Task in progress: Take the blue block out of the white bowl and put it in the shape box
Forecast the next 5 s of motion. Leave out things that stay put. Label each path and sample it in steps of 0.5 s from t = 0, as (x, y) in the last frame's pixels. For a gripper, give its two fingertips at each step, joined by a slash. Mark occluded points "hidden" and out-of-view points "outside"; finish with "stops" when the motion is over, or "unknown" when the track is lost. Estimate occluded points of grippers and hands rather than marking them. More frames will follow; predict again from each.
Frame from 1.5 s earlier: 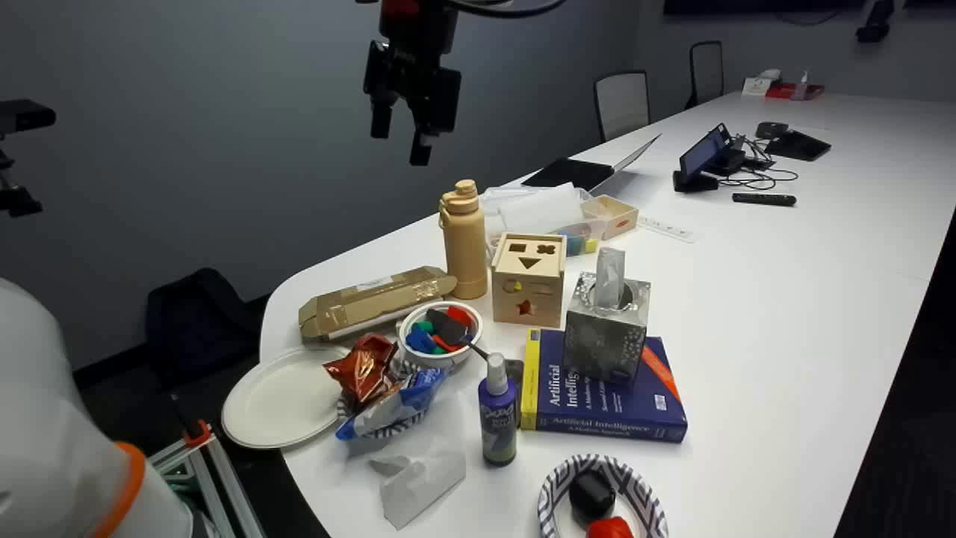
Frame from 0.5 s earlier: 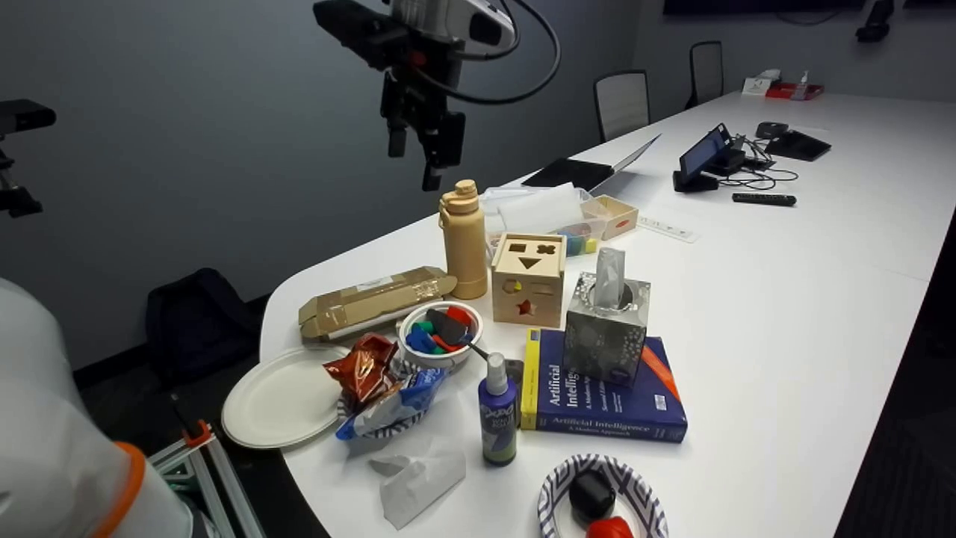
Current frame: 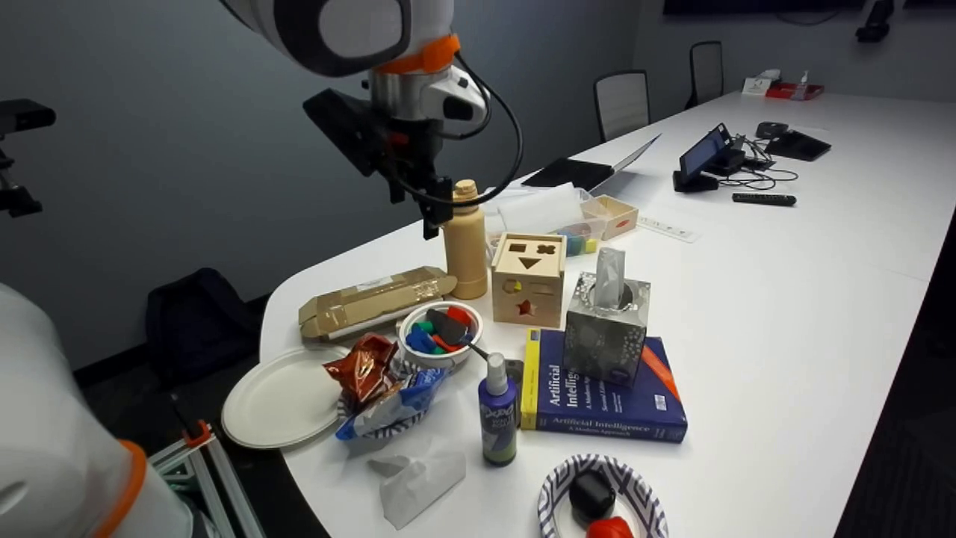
blue block: (420, 341) (420, 341) (420, 341) (420, 341) (420, 341) (420, 341) (420, 341) (423, 341) (429, 338) (434, 331) (444, 281)
gripper: (431, 236)/(400, 204) (417, 271)/(385, 243) (438, 271)/(405, 245) (433, 301)/(403, 275) (431, 321)/(402, 295) (430, 341)/(402, 314) (426, 350)/(398, 323) (421, 348)/(404, 332) (422, 345)/(410, 334) (426, 338)/(413, 327) (439, 290)/(423, 283)

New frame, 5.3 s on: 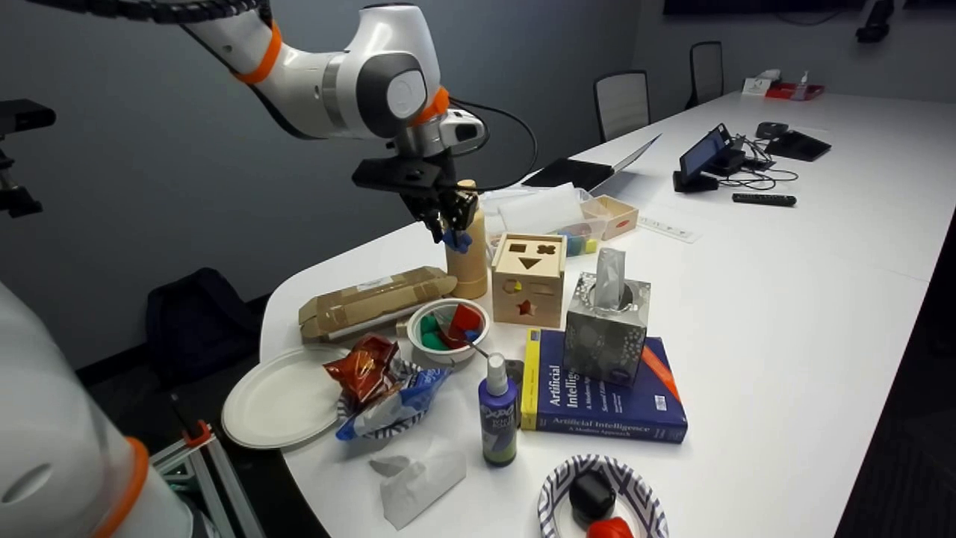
blue block: (457, 239) (482, 232) (509, 223) (528, 216) (531, 216) (532, 213) (534, 216) (539, 227) (545, 226) (545, 233) (546, 236)
gripper: (458, 245)/(440, 242) (489, 235)/(471, 237) (521, 223)/(503, 228) (540, 216)/(522, 223) (540, 215)/(522, 221) (543, 209)/(525, 216) (544, 213)/(526, 220) (550, 223)/(532, 229) (557, 220)/(539, 227) (556, 228)/(538, 234) (557, 232)/(539, 238)

